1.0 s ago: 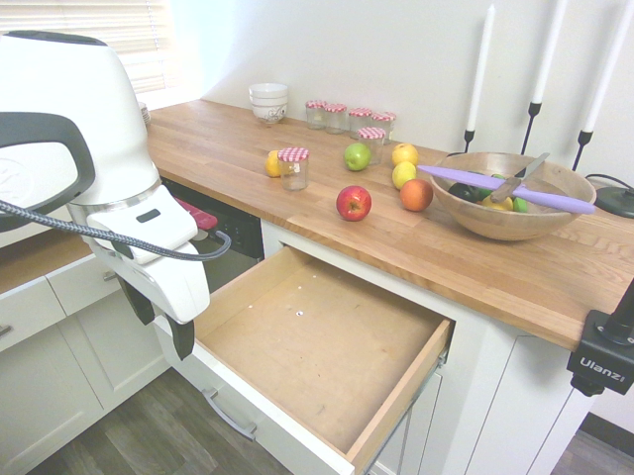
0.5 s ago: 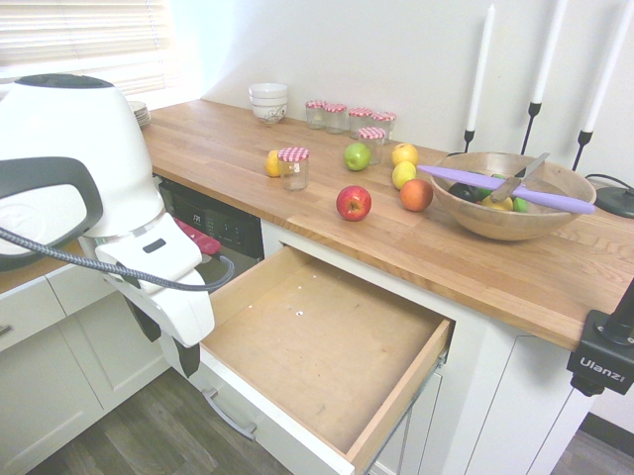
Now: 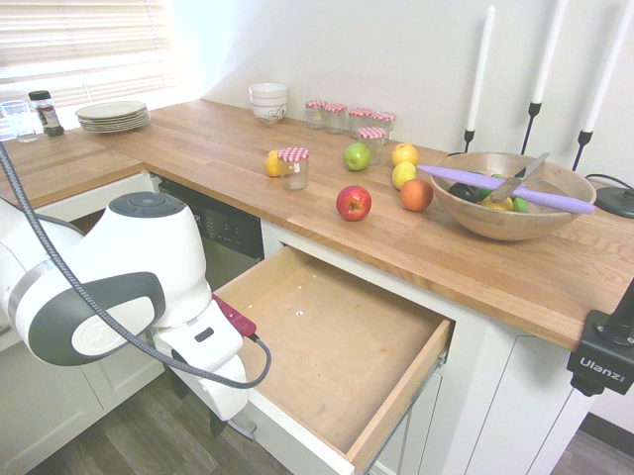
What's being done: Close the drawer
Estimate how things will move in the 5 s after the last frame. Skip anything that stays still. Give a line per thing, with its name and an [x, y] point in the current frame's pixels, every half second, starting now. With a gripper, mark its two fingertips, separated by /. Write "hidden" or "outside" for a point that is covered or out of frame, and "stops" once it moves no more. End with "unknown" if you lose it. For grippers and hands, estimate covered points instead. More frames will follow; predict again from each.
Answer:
white-fronted wooden drawer: [304, 358] [304, 358] [304, 358] [304, 358] [311, 354] [317, 349] [328, 342] [346, 329] [360, 319] stops
gripper: [302, 206]/[299, 190] [302, 227]/[299, 210] [308, 235]/[305, 218] [311, 230]/[308, 220] [312, 227]/[310, 222] [322, 222]/[322, 222] [344, 221]/[344, 221] [371, 219]/[371, 219] [395, 211]/[395, 211] [395, 195]/[395, 195] [373, 211]/[373, 211]

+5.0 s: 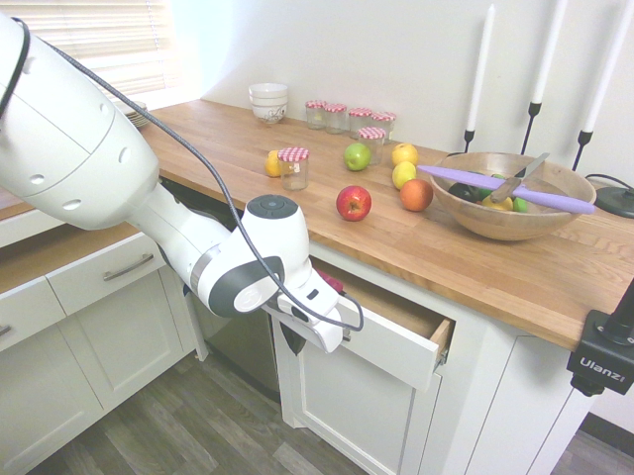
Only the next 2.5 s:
white-fronted wooden drawer: [364, 317] [364, 317] [366, 314] [369, 310] [371, 307] [373, 305]
gripper: [373, 211]/[373, 211] [388, 218]/[388, 218] [402, 220]/[402, 220] [411, 215]/[411, 215] [415, 218]/[415, 218] [423, 214]/[423, 214]

